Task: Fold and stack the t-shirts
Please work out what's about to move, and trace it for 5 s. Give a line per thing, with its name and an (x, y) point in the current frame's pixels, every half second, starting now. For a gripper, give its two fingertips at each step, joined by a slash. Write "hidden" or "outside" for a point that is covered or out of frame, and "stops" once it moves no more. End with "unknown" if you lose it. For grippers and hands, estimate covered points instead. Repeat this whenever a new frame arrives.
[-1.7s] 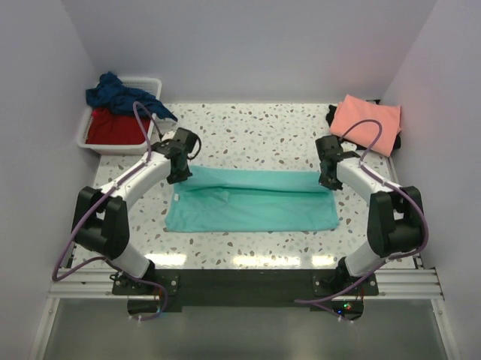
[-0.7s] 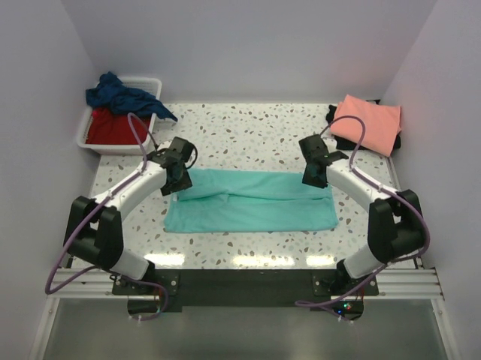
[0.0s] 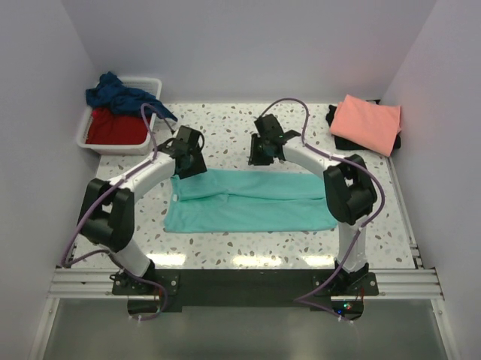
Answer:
robot's left gripper: (192, 175)/(203, 171) (200, 177)/(210, 175) (202, 193)/(212, 192) (203, 217)/(212, 218) (199, 209)/(209, 209) (184, 202)/(193, 199) (182, 192)/(190, 189) stops
robot's right gripper: (250, 163)/(254, 164) (254, 167)/(258, 167) (258, 169)/(262, 169) (260, 169)/(263, 170) (242, 160)/(245, 160) (223, 176)/(226, 176) (219, 193)/(220, 193) (225, 200)/(226, 200) (220, 191)/(221, 190) (220, 205)/(221, 205) (232, 221)/(234, 221)

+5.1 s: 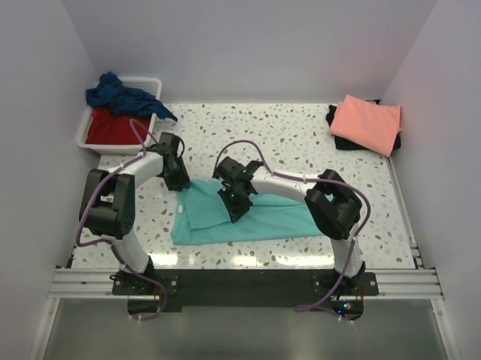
teal t-shirt: (255, 210) (255, 210) (255, 210) (255, 210) (255, 205) (253, 188) (253, 174) (258, 170) stops
robot's left gripper: (181, 189)/(188, 186) (184, 157)/(192, 154) (186, 175)/(197, 173) (188, 201)/(200, 199) (191, 198)/(202, 197) (192, 158)/(203, 156) (205, 133)/(216, 131) (222, 121)/(233, 118) (231, 115)/(241, 111) (224, 107)/(236, 104) (207, 108)/(221, 106)
robot's right gripper: (233, 221)/(234, 220) (250, 184)/(257, 182) (272, 180)/(280, 178) (281, 180)/(289, 179) (281, 180)/(289, 180) (285, 179)/(293, 179) (290, 177)/(297, 177) (288, 187)/(294, 186) (288, 205)/(293, 204) (291, 193)/(299, 192) (293, 207)/(305, 205)

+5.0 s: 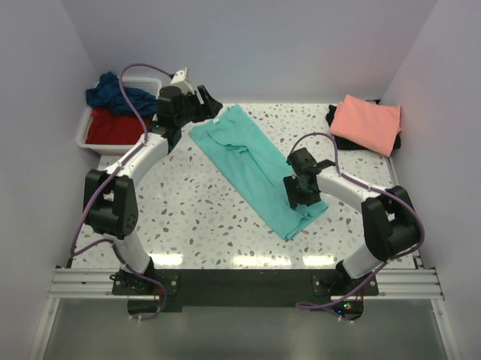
teal t-shirt: (259, 172) (259, 172) (259, 172) (256, 174) (248, 182) (232, 183) stops
robot's left gripper: (207, 108)/(221, 105) (205, 112)/(219, 110) (204, 116)/(219, 114) (200, 115)/(215, 113) (198, 100)/(214, 98) (191, 115)/(208, 111) (180, 128)/(198, 124) (176, 173)/(193, 170) (186, 217)/(200, 215) (192, 229)/(204, 227) (195, 241)/(205, 239)
robot's right gripper: (293, 207)/(305, 205) (291, 202)/(304, 200) (288, 207)/(302, 204) (285, 217)/(298, 213) (265, 236)/(278, 231) (225, 242)/(238, 237) (222, 237)/(234, 232) (228, 227)/(242, 223) (253, 239)/(266, 237) (249, 238)/(262, 236) (250, 240)/(261, 239)

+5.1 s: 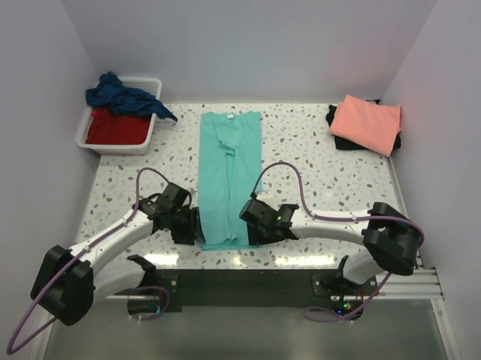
teal t-shirt: (230, 181) (230, 181) (230, 181) (230, 181) (231, 182) (231, 183) (232, 177) (232, 166) (234, 160) (233, 156) (232, 154)
robot's left gripper: (195, 243)/(205, 241) (196, 244)/(206, 242) (198, 242)/(208, 239) (203, 246)/(206, 245) (201, 246)/(201, 246) (201, 247)/(201, 247) (206, 228)/(206, 228) (208, 206)/(208, 206) (218, 183)/(218, 183) (212, 163)/(212, 163) (209, 155)/(214, 153)
robot's right gripper: (250, 241)/(261, 240) (250, 243)/(260, 241) (250, 242)/(260, 241) (254, 242)/(254, 242) (257, 243)/(257, 243) (258, 243)/(258, 243) (258, 234)/(258, 234) (263, 208)/(263, 208) (258, 182)/(258, 182) (253, 158)/(253, 158) (250, 154)/(258, 153)

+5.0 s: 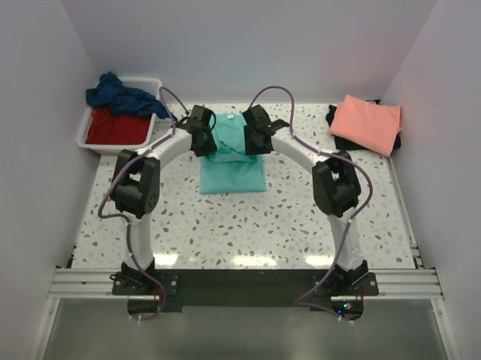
teal t-shirt: (232, 154) (232, 152) (232, 152) (232, 152) (232, 152) (232, 152) (232, 152) (231, 152) (230, 157) (229, 171) (229, 178)
robot's left gripper: (208, 154)/(214, 152) (205, 132)/(212, 129) (206, 159)/(214, 157) (204, 191)/(211, 190) (199, 190)/(205, 189) (194, 188)/(200, 187) (199, 186)/(204, 184) (208, 185)/(208, 185) (201, 192)/(201, 192) (199, 207)/(199, 207) (194, 199)/(194, 199)
robot's right gripper: (250, 153)/(259, 152) (255, 144)/(263, 144) (251, 159)/(259, 159) (258, 189)/(266, 189) (257, 188)/(264, 188) (258, 189)/(265, 188) (259, 188)/(264, 188) (260, 187)/(260, 187) (261, 192)/(261, 192) (261, 205)/(261, 205) (265, 205)/(265, 205)

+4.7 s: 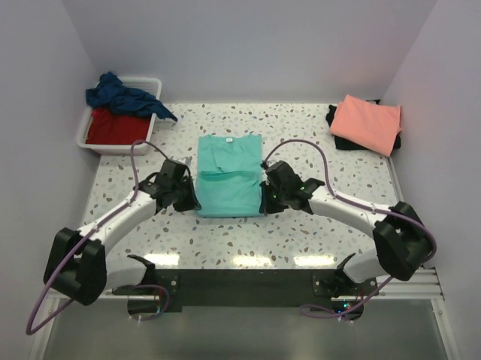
teal t-shirt: (229, 177) (228, 179) (229, 181) (228, 174) (229, 168) (226, 163) (227, 157) stops
robot's left gripper: (199, 207)/(199, 207) (195, 204)/(195, 204) (194, 215)/(194, 215) (193, 192)/(193, 192) (195, 172)/(195, 172) (194, 153)/(194, 153) (203, 141)/(203, 141) (196, 141)/(209, 137) (192, 127)/(208, 122) (203, 143)/(218, 139) (205, 156)/(218, 153)
robot's right gripper: (261, 210)/(261, 210) (266, 205)/(266, 205) (265, 211)/(265, 211) (265, 190)/(265, 190) (265, 169)/(265, 169) (257, 149)/(257, 149) (258, 139)/(258, 139) (257, 141)/(262, 141) (258, 135)/(263, 135) (245, 152)/(250, 151) (247, 169)/(251, 169)

